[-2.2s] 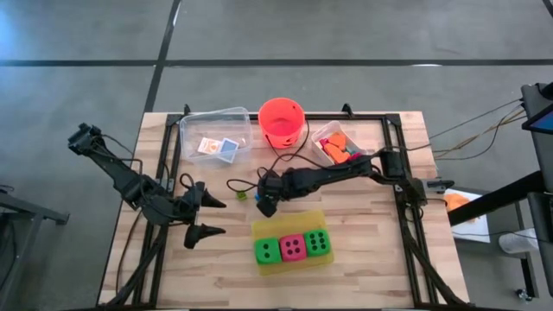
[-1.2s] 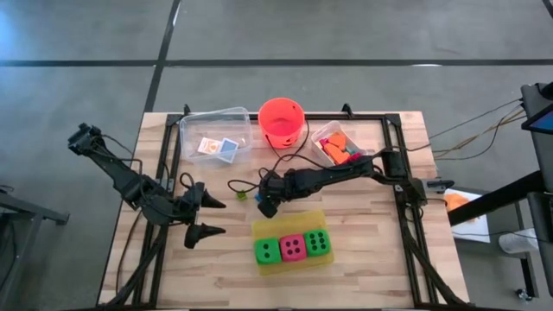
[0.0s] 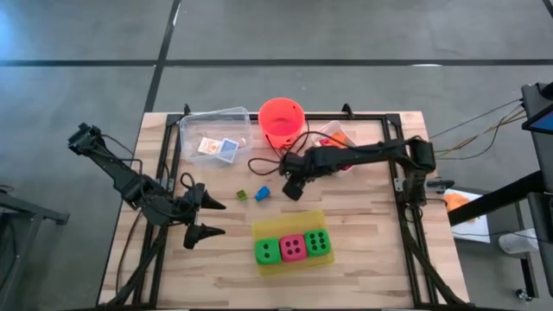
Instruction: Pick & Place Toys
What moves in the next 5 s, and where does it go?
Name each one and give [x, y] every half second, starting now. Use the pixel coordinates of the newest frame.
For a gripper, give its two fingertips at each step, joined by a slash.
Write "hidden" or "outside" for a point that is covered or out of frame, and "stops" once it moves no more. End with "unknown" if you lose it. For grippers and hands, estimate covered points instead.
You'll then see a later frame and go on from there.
robot's left gripper: [226, 209]/[225, 232] [226, 209]/[225, 232] [226, 209]/[225, 232] [226, 209]/[225, 232] [226, 209]/[225, 232] [226, 209]/[225, 232] [226, 209]/[225, 232] [226, 198]/[228, 222] [234, 191]/[236, 213] [237, 174]/[245, 192] [242, 177]/[250, 197]
robot's right gripper: [294, 179]/[298, 173] [307, 158]/[312, 153] [321, 135]/[327, 131] [323, 141]/[328, 137] [321, 142]/[326, 139] [320, 146]/[325, 142] [318, 150]/[327, 144] [322, 145]/[332, 138] [316, 159]/[324, 148] [306, 184]/[310, 171] [305, 187]/[308, 173]

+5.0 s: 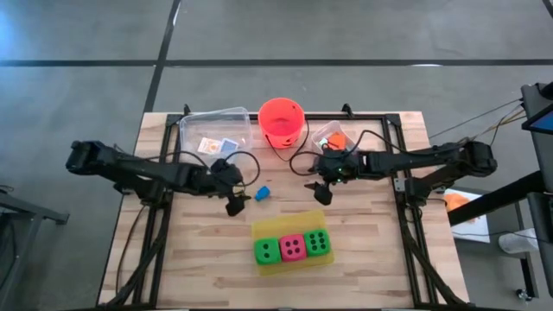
small green block: [241, 195] hidden hidden hidden hidden hidden hidden [268, 183] [278, 179] stops
robot's left gripper: [242, 177]/[250, 197] [241, 181]/[250, 200] [237, 184]/[245, 203] [234, 185]/[243, 204] [238, 188]/[245, 204] [240, 194]/[242, 199] [240, 197]/[243, 202] [271, 183]/[272, 186] [281, 179]/[281, 183] stops
robot's right gripper: [305, 187]/[308, 173] [308, 188]/[311, 174] [308, 188]/[311, 174] [308, 188]/[311, 174] [308, 188]/[311, 174] [308, 188]/[311, 174] [305, 195]/[305, 180] [293, 185]/[297, 167] [281, 186]/[286, 168] [274, 186]/[280, 168] [276, 180]/[279, 172]

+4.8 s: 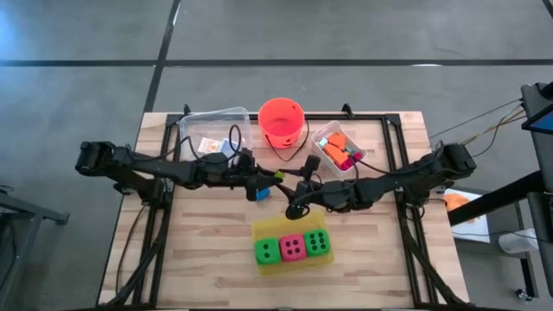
small green block: [279, 175] [278, 176] [287, 172] [312, 159] hidden hidden hidden hidden hidden [349, 146] hidden
robot's left gripper: [281, 177]/[281, 180] [280, 174]/[282, 181] [275, 175]/[280, 186] [256, 178]/[267, 188] [249, 178]/[260, 189] [249, 178]/[260, 189] [249, 178]/[260, 189] [249, 178]/[260, 189] [249, 178]/[260, 189] [248, 179]/[260, 189] [246, 182]/[258, 194]
robot's right gripper: [275, 183]/[279, 170] [275, 181]/[278, 173] [283, 176]/[286, 168] [312, 163]/[316, 157] [337, 147]/[342, 143] [347, 151]/[352, 147] [347, 154]/[352, 150] [347, 154]/[352, 150] [345, 156]/[354, 148] [346, 153]/[357, 145] [329, 165]/[338, 155]

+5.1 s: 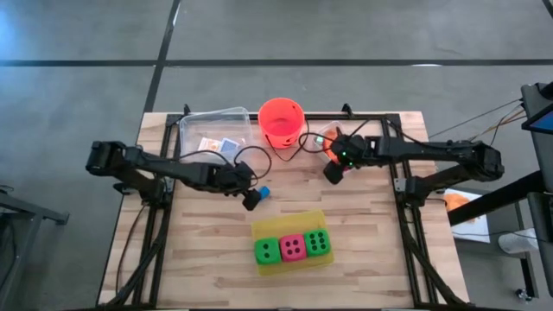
blue block: [262, 194] [262, 193] [263, 193] [264, 192] [266, 194] [265, 194] [265, 194] [265, 194] hidden [266, 189] [277, 197]
robot's left gripper: [248, 182]/[260, 194] [253, 184]/[264, 198] [255, 187]/[263, 197] [258, 194]/[260, 197] [261, 197]/[261, 197] [256, 196]/[262, 205] [260, 187]/[268, 199] [263, 184]/[270, 196] [266, 190]/[271, 199] [263, 190]/[266, 195] [281, 198]/[281, 203]
robot's right gripper: [327, 166]/[336, 156] [322, 170]/[330, 160] [321, 173]/[329, 162] [321, 173]/[328, 162] [321, 173]/[328, 162] [321, 173]/[328, 162] [321, 173]/[328, 162] [320, 173]/[328, 162] [320, 173]/[327, 162] [315, 175]/[322, 163] [305, 215]/[301, 198]

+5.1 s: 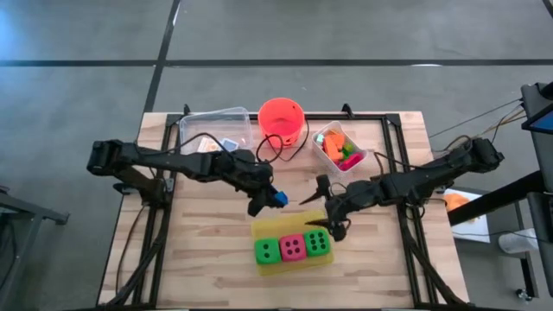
blue block: [280, 199] [286, 198] [287, 199] [287, 200] [288, 202] [287, 204] [291, 194] hidden hidden hidden hidden
robot's left gripper: [282, 199]/[282, 204] [288, 199]/[288, 204] [286, 204]/[285, 209] [288, 204]/[287, 209] [291, 201]/[291, 206] [292, 201]/[291, 207] [287, 198]/[286, 211] [264, 188]/[270, 204] [254, 190]/[262, 206] [252, 190]/[259, 208] [250, 189]/[256, 207]
robot's right gripper: [305, 221]/[300, 204] [298, 222]/[293, 204] [295, 219]/[291, 201] [295, 219]/[291, 201] [291, 221]/[287, 203] [288, 211]/[287, 210] [288, 206]/[288, 205] [303, 178]/[303, 178] [329, 156]/[329, 156] [341, 147]/[341, 147] [343, 153]/[343, 153]

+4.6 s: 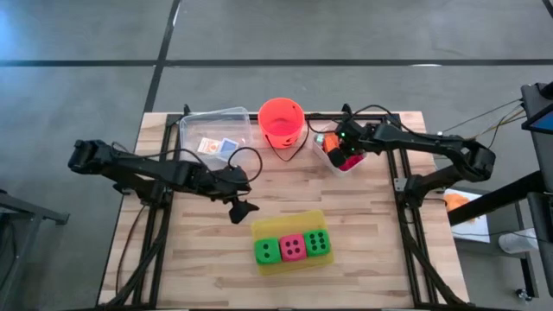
robot's left gripper: [251, 190]/[258, 208] [250, 189]/[256, 206] [250, 189]/[256, 207] [250, 189]/[255, 207] [249, 178]/[254, 198] [243, 169]/[247, 191] [251, 170]/[252, 191] [246, 170]/[248, 190] [232, 176]/[232, 195] [225, 181]/[223, 199] [224, 182]/[223, 200]
robot's right gripper: [342, 149]/[342, 148] [343, 153]/[343, 153] [342, 153]/[344, 152] [337, 159]/[345, 153] [333, 159]/[341, 151] [327, 153]/[330, 149] [338, 157]/[338, 154] [354, 178]/[352, 172] [367, 179]/[362, 169] [364, 182]/[359, 171] [368, 189]/[362, 178]

